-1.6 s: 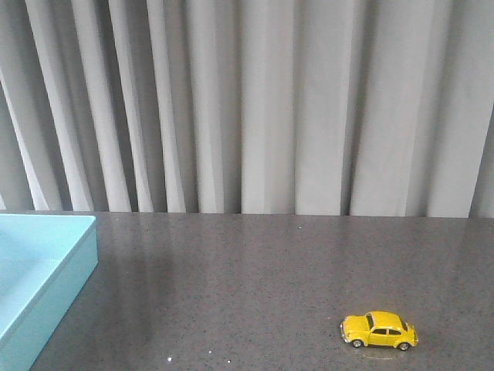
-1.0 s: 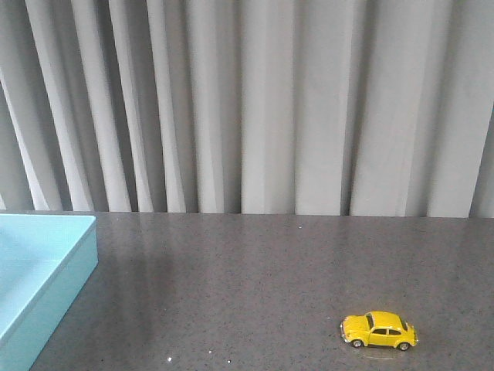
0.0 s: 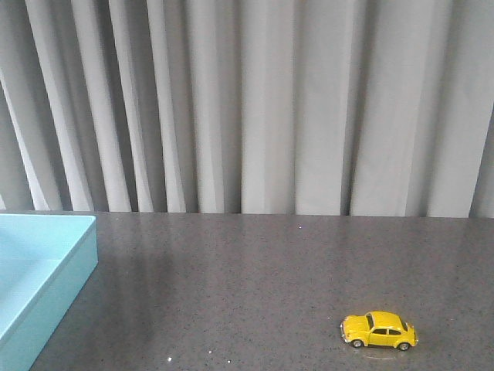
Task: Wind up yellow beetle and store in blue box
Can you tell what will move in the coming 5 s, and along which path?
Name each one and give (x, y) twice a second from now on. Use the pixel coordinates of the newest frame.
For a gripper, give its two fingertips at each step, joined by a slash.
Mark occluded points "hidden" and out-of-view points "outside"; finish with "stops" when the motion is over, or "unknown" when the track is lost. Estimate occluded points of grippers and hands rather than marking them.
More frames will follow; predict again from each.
yellow toy beetle car: (379, 330) (379, 330) (379, 330) (379, 330) (379, 330) (379, 330) (379, 330) (379, 330) (379, 330) (377, 329) (415, 328)
robot's right gripper: outside outside outside outside outside (490, 361)/outside (421, 321)/(467, 315) (384, 306)/(426, 306) (365, 320)/(403, 321) (363, 326)/(401, 327) (399, 325)/(437, 326)

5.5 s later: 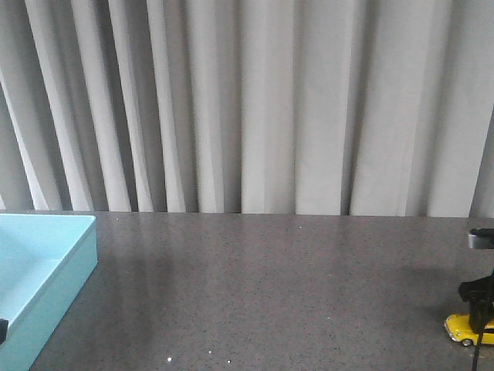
yellow toy beetle car: (483, 328) (479, 328) (390, 326) (218, 322) (98, 323) (100, 323) (100, 323) (100, 323) (100, 323) (100, 323) (104, 317)
robot's left gripper: outside outside outside outside outside outside outside/(26, 278) (56, 264)/(70, 298) (109, 285)/(113, 317) (116, 303)/(117, 331) (112, 316)/(113, 337)
robot's right gripper: (487, 330)/outside outside (480, 248)/outside (472, 269)/outside outside outside stops

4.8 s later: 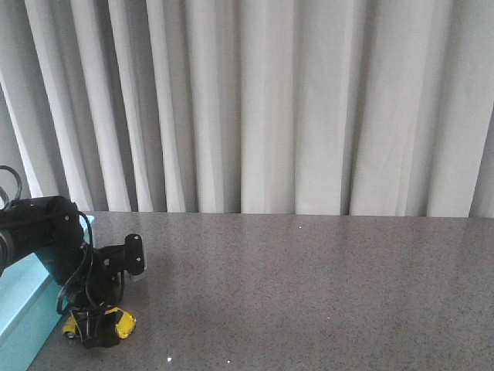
yellow toy beetle car: (100, 323) (111, 308) (105, 279) (73, 257) (45, 274) (18, 292) (1, 303) stops
robot's left gripper: (112, 312)/(113, 339) (116, 313)/(118, 333) (128, 254)/(134, 274) (36, 212)/(54, 229) outside outside/(1, 285) outside/(9, 281) (17, 222)/(49, 224) (58, 200)/(88, 211) outside outside

